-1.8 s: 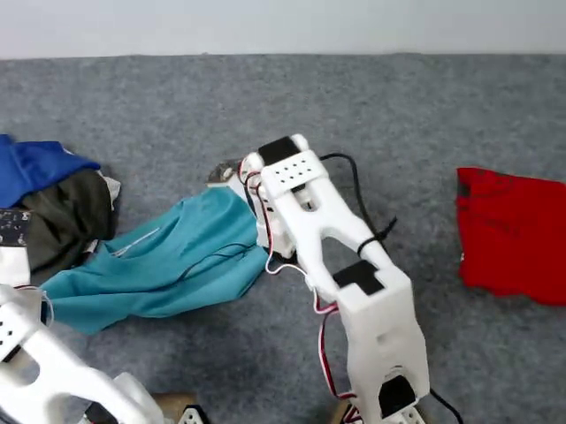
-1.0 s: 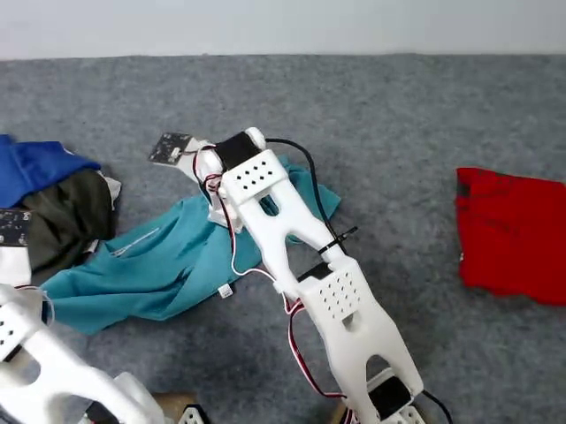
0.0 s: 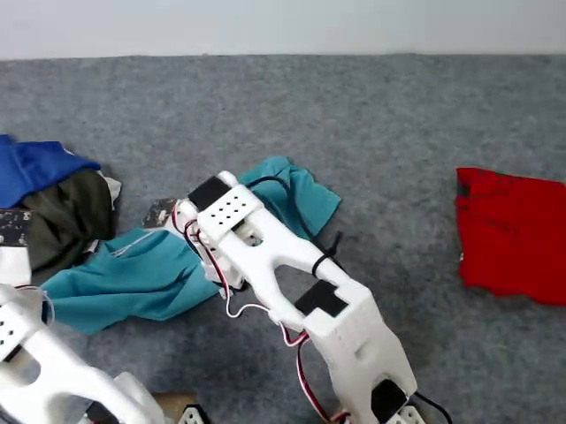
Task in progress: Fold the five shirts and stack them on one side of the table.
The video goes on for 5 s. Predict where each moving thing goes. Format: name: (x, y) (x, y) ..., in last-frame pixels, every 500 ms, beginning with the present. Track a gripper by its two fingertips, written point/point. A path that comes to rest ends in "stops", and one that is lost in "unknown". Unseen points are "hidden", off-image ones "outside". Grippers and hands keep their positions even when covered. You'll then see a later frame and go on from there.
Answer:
teal printed T-shirt: (192, 248) (191, 248) (190, 247) (195, 224) (230, 174) (252, 208) (256, 276) (268, 246) (279, 216) (273, 198) (270, 190)
left gripper: (42, 300)/(48, 305) (42, 301)/(48, 306) (42, 303)/(48, 307) (24, 262)/(31, 266) (27, 141)/(34, 146) (0, 81)/(4, 88) outside outside (119, 78)/(127, 79) (129, 42)/(138, 46) (137, 37)/(146, 41)
right gripper: (231, 288)/(245, 279) (232, 275)/(242, 268) (232, 262)/(240, 257) (271, 197)/(278, 193) (380, 134)/(387, 129) (518, 161)/(527, 140) (550, 223)/(563, 196) (512, 184)/(522, 168) (473, 146)/(480, 140) (429, 94)/(436, 87) (402, 69)/(410, 60)

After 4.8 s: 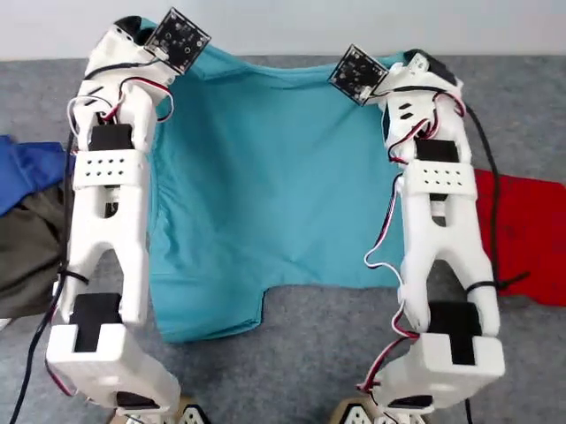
teal printed T-shirt: (270, 187) (270, 194) (269, 212) (268, 230) (267, 248) stops
left gripper: (135, 21)/(144, 26) (140, 60)/(148, 64) (149, 146)/(157, 147) (159, 232)/(166, 231) (168, 318)/(175, 314) (171, 329)/(181, 311) (157, 293)/(172, 270) (144, 252)/(166, 230) (148, 254)/(172, 234) (108, 254)/(129, 237) (28, 281)/(48, 268)
right gripper: (402, 64)/(409, 55) (402, 76)/(410, 69) (403, 135)/(411, 130) (404, 195)/(411, 190) (404, 254)/(411, 251) (405, 253)/(423, 247) (404, 236)/(427, 230) (394, 215)/(417, 210) (387, 201)/(405, 196) (375, 189)/(390, 186) (308, 219)/(327, 212)

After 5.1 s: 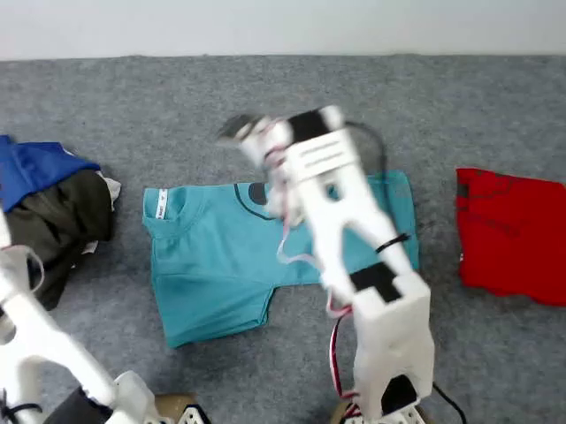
teal printed T-shirt: (269, 246) (269, 246) (269, 246) (267, 247) (267, 245) (272, 237) (278, 230) stops
left gripper: (16, 291)/(37, 279) (7, 302)/(27, 290) (7, 302)/(27, 290) (4, 308)/(20, 297) (2, 313)/(16, 302) (2, 313)/(16, 302) (2, 313)/(16, 302) (5, 310)/(21, 299) (9, 306)/(27, 294) stops
right gripper: (288, 230)/(308, 221) (218, 337)/(232, 322) (212, 342)/(225, 327) (210, 336)/(219, 326) (213, 319)/(218, 313) (219, 282)/(224, 277) (231, 245)/(238, 239) (228, 241)/(238, 232) (208, 246)/(221, 234) (221, 225)/(233, 214) (200, 254)/(212, 243)

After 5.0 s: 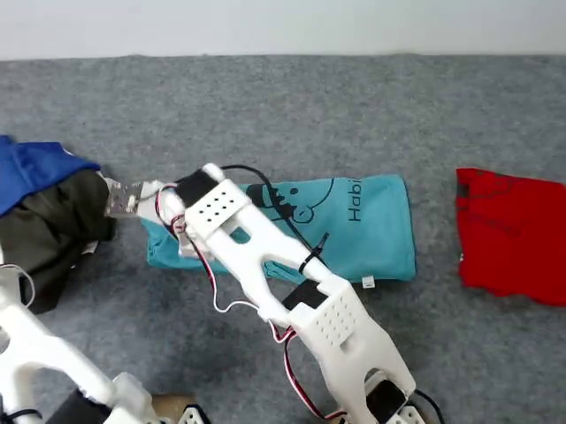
teal printed T-shirt: (279, 230) (279, 230) (279, 230) (279, 230) (279, 230) (279, 230) (279, 229) (279, 229) (309, 230) (305, 229) (279, 228)
left gripper: (9, 306)/(27, 294) (12, 309)/(31, 297) (15, 312)/(34, 299) (14, 310)/(33, 298) (8, 306)/(26, 293) (7, 305)/(25, 292) (7, 305)/(25, 292) (7, 305)/(25, 292) (17, 298)/(36, 283) (25, 294)/(45, 276) (26, 294)/(46, 276)
right gripper: (200, 254)/(212, 243) (201, 236)/(213, 225) (201, 213)/(213, 201) (231, 197)/(246, 186) (301, 201)/(320, 193) (360, 213)/(385, 207) (374, 218)/(393, 213) (378, 220)/(388, 217) (411, 218)/(418, 218) (369, 200)/(376, 199) (290, 200)/(296, 196)

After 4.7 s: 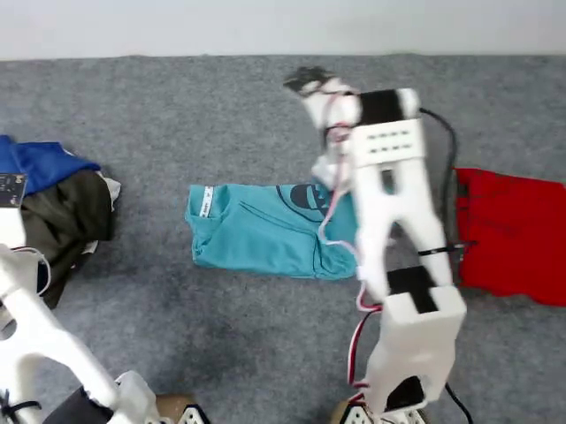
teal printed T-shirt: (292, 228) (270, 229) (260, 230) (260, 232) (260, 232) (260, 232) (260, 233) (259, 234) (256, 235) stops
left gripper: (26, 294)/(46, 276) (26, 294)/(46, 276) (27, 295)/(48, 277) (30, 298)/(50, 280) (30, 298)/(50, 280) (11, 301)/(30, 286) (4, 306)/(21, 292) stops
right gripper: (330, 188)/(337, 185) (263, 207)/(269, 204) (228, 222)/(237, 215) (221, 232)/(235, 222) (264, 243)/(279, 232) (203, 295)/(218, 282) (214, 289)/(228, 277) (229, 303)/(240, 295) (226, 291)/(233, 286) (213, 272)/(219, 267) (218, 257)/(225, 251)

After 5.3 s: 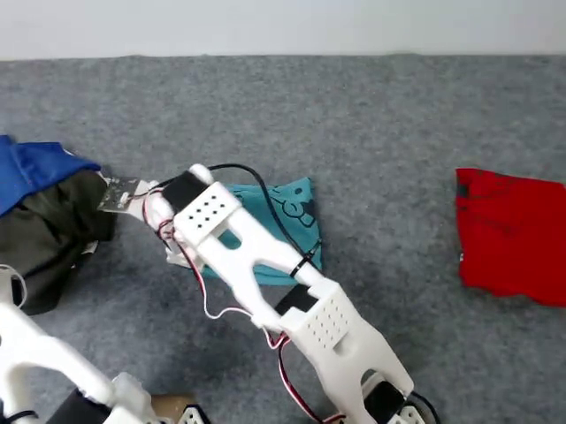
right gripper: (195, 265)/(204, 256) (193, 243)/(204, 233) (238, 209)/(251, 201) (293, 196)/(303, 191) (312, 196)/(322, 191) (272, 199)/(285, 192) (258, 211)/(271, 202) (252, 225)/(267, 215) (247, 238)/(262, 228) (273, 257)/(287, 249) (300, 274)/(313, 267)

